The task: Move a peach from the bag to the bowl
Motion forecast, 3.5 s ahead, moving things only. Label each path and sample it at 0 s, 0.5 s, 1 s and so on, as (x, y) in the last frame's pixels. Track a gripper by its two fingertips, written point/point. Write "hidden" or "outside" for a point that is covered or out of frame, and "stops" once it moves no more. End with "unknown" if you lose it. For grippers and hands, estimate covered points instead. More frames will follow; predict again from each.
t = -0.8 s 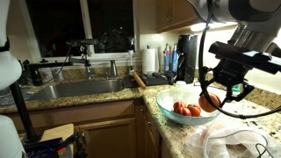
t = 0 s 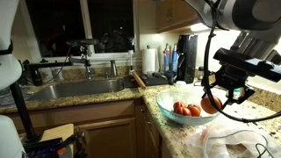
orange peach: (211, 104) (207, 103) (205, 105) (203, 109) (202, 111) (200, 113) (198, 115) (198, 115)
gripper: (221, 109)/(204, 99) (216, 108)/(201, 99) (214, 108)/(199, 100) (212, 113)/(197, 104) (212, 115)/(197, 105) (216, 114)/(195, 101) (221, 108)/(199, 96) (235, 102)/(209, 91)

